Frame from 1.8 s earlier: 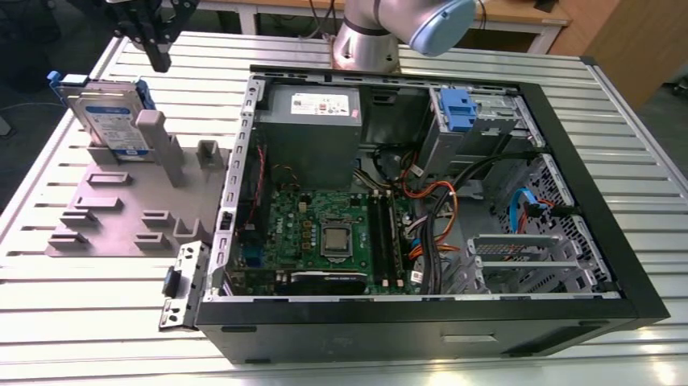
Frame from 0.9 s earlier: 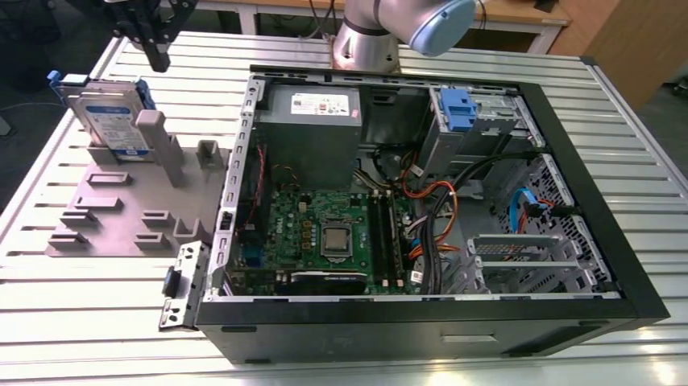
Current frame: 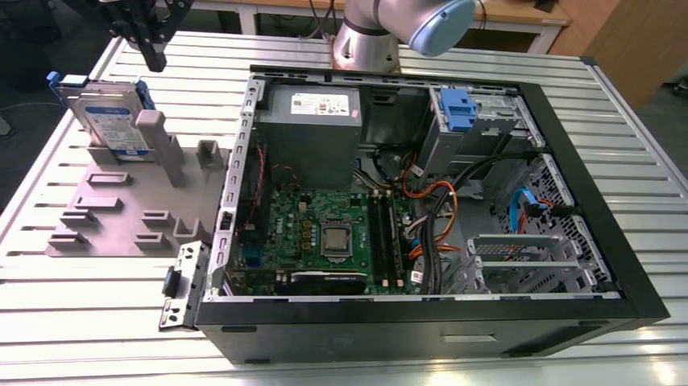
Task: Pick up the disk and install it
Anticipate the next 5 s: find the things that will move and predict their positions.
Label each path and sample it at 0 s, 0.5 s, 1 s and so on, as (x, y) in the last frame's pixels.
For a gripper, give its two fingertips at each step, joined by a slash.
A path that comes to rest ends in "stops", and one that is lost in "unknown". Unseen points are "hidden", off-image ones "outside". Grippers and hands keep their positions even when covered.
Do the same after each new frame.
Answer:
gripper: (164, 68)/(163, 68) (163, 68)/(162, 68) (160, 68)/(159, 68) (156, 68)/(156, 68) (154, 68)/(153, 68) (146, 68)/(145, 68) (145, 68)/(144, 68) (142, 67)/(141, 67) (135, 67)/(135, 67) stops

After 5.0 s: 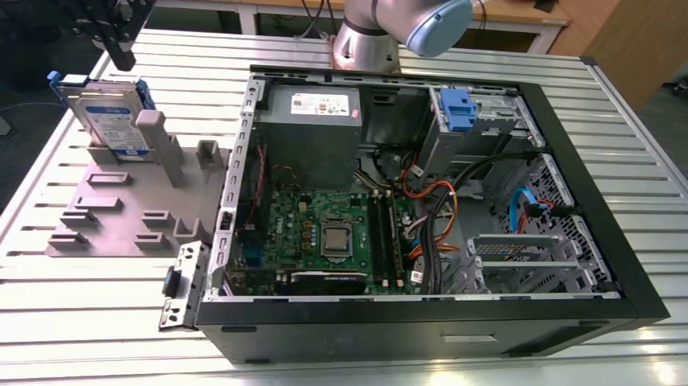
gripper: (133, 67)/(132, 67) (133, 67)/(132, 67) (128, 67)/(127, 67) (116, 63)/(115, 63) (105, 62)/(105, 62) (104, 62)/(104, 62) (104, 62)/(104, 62) (104, 62)/(104, 62) (99, 61)/(99, 61) (85, 59)/(84, 59) (76, 58)/(75, 58)

